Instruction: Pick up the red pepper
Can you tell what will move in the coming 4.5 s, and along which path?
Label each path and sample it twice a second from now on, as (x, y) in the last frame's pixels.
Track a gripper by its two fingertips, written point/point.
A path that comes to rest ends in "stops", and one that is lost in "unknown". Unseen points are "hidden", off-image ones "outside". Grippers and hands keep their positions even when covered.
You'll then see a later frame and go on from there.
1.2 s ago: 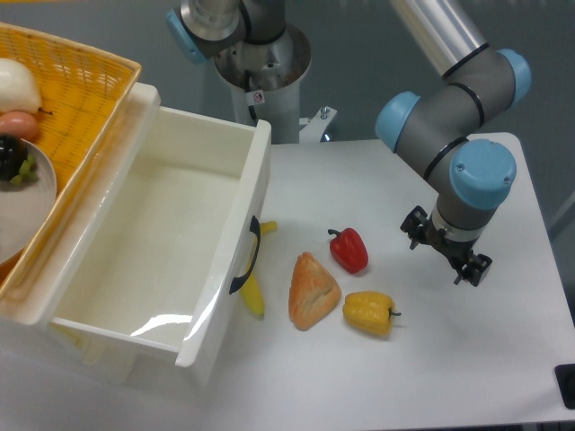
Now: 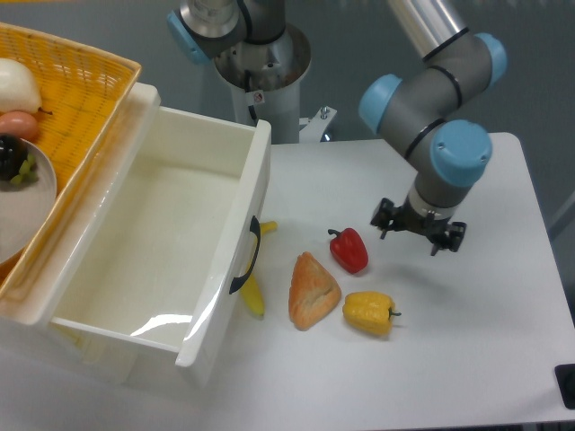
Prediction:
red pepper: (349, 251) (349, 251) (349, 251) (349, 251) (349, 251) (349, 251) (350, 251) (372, 252) (405, 253) (430, 254)
gripper: (432, 249)/(386, 234) (391, 231)/(346, 229) (390, 228)/(348, 238) (379, 242)/(339, 258) (376, 241)/(337, 257) (373, 241)/(336, 257) (363, 245)/(336, 256) (366, 253)/(353, 257) (410, 260)/(398, 261) (441, 254)/(428, 250)

